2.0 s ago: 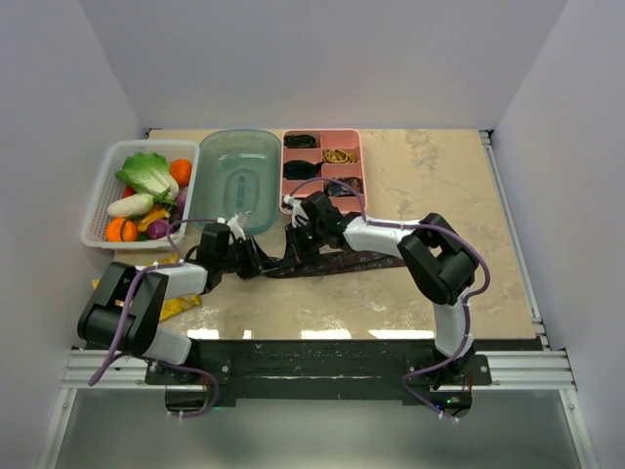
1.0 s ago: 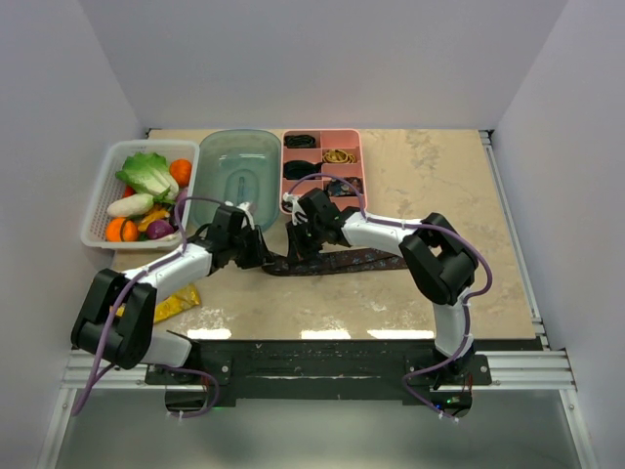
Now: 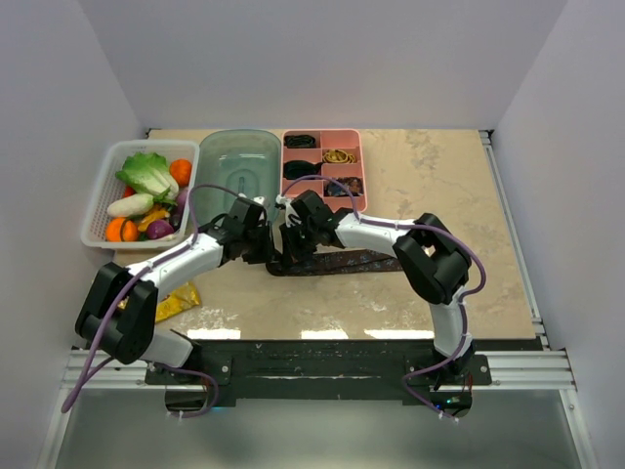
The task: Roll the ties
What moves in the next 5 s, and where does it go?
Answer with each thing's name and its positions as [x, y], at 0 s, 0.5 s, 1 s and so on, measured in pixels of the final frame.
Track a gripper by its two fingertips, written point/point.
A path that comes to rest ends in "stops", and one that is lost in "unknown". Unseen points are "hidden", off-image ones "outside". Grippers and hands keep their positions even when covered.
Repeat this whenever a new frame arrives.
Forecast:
dark patterned tie: [338, 263] [338, 263] [337, 263] [337, 264] [329, 264] [320, 264] [316, 265] [317, 266] [318, 266] [323, 266] [324, 266]
robot's left gripper: [272, 260]/[278, 259] [273, 259]/[279, 259] [272, 259]/[278, 259] [270, 258]/[276, 258] [259, 257]/[264, 257] [248, 255]/[254, 255] [246, 261]/[252, 262] [253, 262]/[259, 263] [258, 264]/[264, 266] [264, 264]/[275, 266] [266, 259]/[289, 262]
robot's right gripper: [282, 264]/[282, 264] [280, 265]/[280, 265] [278, 265]/[278, 265] [279, 264]/[279, 264] [288, 255]/[288, 255] [297, 252]/[297, 252] stops

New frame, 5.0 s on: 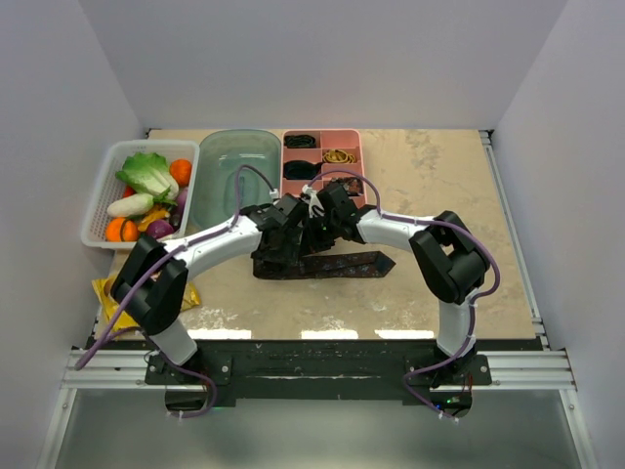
robot's left gripper: [266, 259]/[289, 262] [250, 252]/[275, 249] [237, 256]/[259, 247] [237, 259]/[257, 249] [239, 261]/[258, 251] [245, 266]/[264, 258] [251, 271]/[266, 265] [261, 268]/[269, 265] [264, 266]/[269, 264] [263, 266]/[270, 264] [259, 264]/[265, 263]
robot's right gripper: [299, 254]/[299, 254] [295, 252]/[295, 252] [268, 253]/[268, 253] [268, 261]/[268, 261] [275, 268]/[275, 268] [275, 268]/[275, 268] [276, 269]/[276, 269] [276, 269]/[276, 269] [278, 267]/[278, 267] [280, 266]/[280, 266] [288, 260]/[288, 260]

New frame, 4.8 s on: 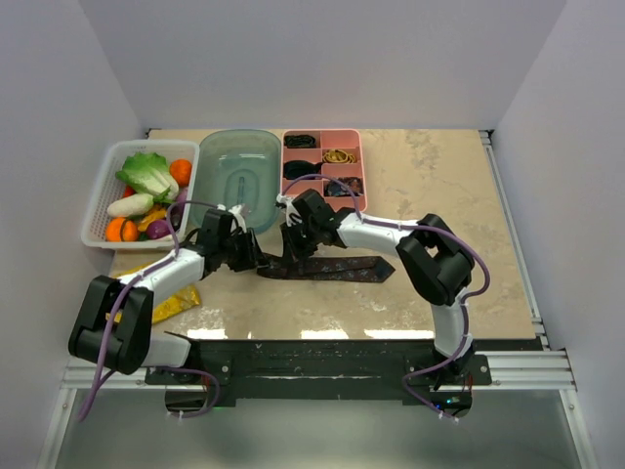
dark patterned tie: [325, 268] [322, 269] [319, 269] [318, 269] [319, 270] [319, 270] [304, 269] [304, 269] [306, 269] stops
robot's left gripper: [261, 265]/[268, 263] [258, 264]/[265, 262] [256, 261]/[263, 260] [259, 257]/[267, 257] [267, 256]/[275, 256] [264, 256]/[272, 257] [249, 253]/[257, 254] [250, 255]/[258, 256] [261, 258]/[269, 261] [268, 261]/[281, 264] [274, 264]/[293, 267]
robot's right gripper: [284, 262]/[284, 262] [288, 261]/[288, 261] [288, 261]/[288, 261] [281, 266]/[281, 266] [278, 268]/[278, 268] [280, 265]/[280, 265] [296, 247]/[296, 247] [301, 248]/[301, 248] stops

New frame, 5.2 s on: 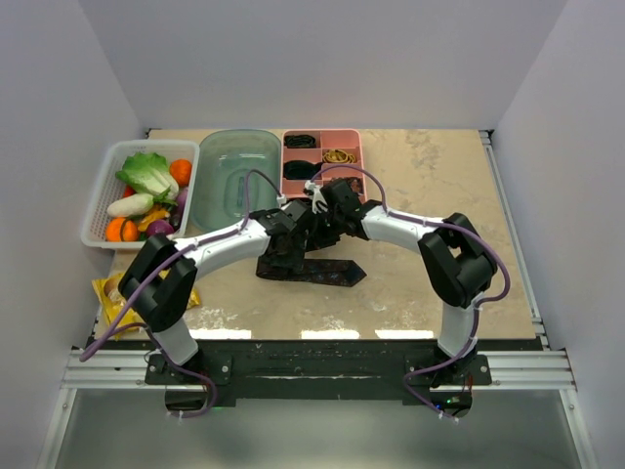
robot's left gripper: [277, 265]/[296, 268] [277, 257]/[300, 259] [247, 253]/[269, 247] [244, 265]/[264, 257] [247, 270]/[265, 262] [253, 270]/[268, 263] [266, 266]/[274, 263] [269, 264]/[274, 262] [264, 263]/[270, 261] [266, 255]/[272, 254] [263, 254]/[270, 253]
robot's right gripper: [304, 250]/[304, 250] [303, 248]/[303, 248] [287, 257]/[287, 257] [272, 259]/[272, 259] [279, 270]/[279, 270] [281, 268]/[281, 268] [283, 268]/[283, 268] [285, 268]/[285, 268] [289, 268]/[289, 268] [288, 265]/[288, 265] [283, 266]/[283, 266]

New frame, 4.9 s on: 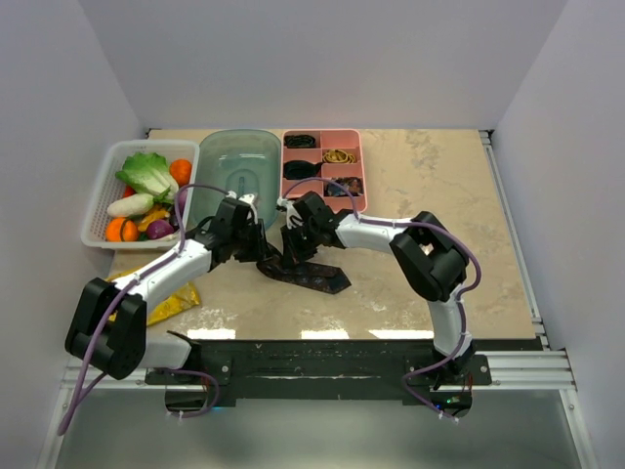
dark patterned tie: [302, 274] [289, 271] [278, 270] [271, 270] stops
robot's left gripper: [264, 255]/[271, 255] [252, 252]/[260, 252] [240, 252]/[248, 252] [234, 253]/[242, 253] [237, 258]/[245, 259] [248, 264]/[255, 266] [257, 268]/[265, 270] [260, 262]/[283, 267] [247, 248]/[275, 246] [224, 262]/[245, 250] [229, 274]/[248, 261]
robot's right gripper: [283, 266]/[283, 266] [284, 258]/[284, 258] [292, 251]/[292, 251] [295, 251]/[295, 251] [297, 251]/[297, 251] [299, 252]/[299, 252] [301, 254]/[301, 254] [301, 251]/[301, 251] [291, 253]/[291, 253] [268, 257]/[268, 257] [264, 271]/[264, 271]

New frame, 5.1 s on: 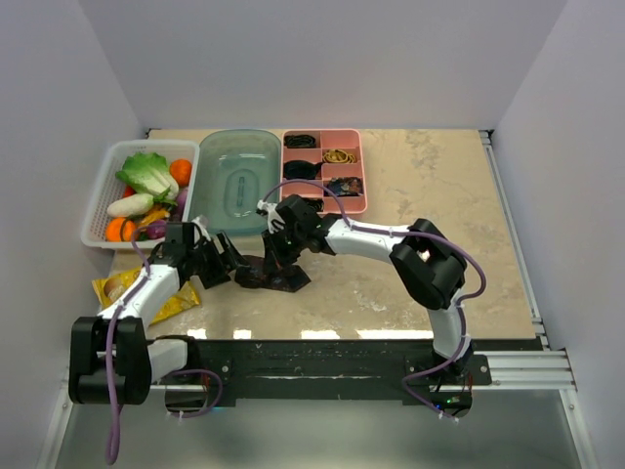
dark patterned tie: [270, 275] [269, 276] [270, 275] [269, 273] [262, 271] [260, 272] [267, 273] [277, 274] [282, 275] [287, 279] [287, 279]
robot's left gripper: [230, 277]/[249, 264] [236, 279]/[251, 268] [247, 272]/[254, 268] [249, 264]/[258, 262] [238, 260]/[248, 259] [240, 261]/[251, 262] [252, 262]/[262, 263] [267, 265]/[276, 268] [276, 270]/[291, 276] [287, 276]/[308, 283] [280, 262]/[307, 264]
robot's right gripper: [264, 272]/[264, 272] [270, 280]/[270, 280] [271, 281]/[271, 281] [272, 281]/[272, 281] [278, 259]/[278, 259] [295, 255]/[295, 255] [303, 256]/[303, 256] [312, 257]/[312, 257] stops

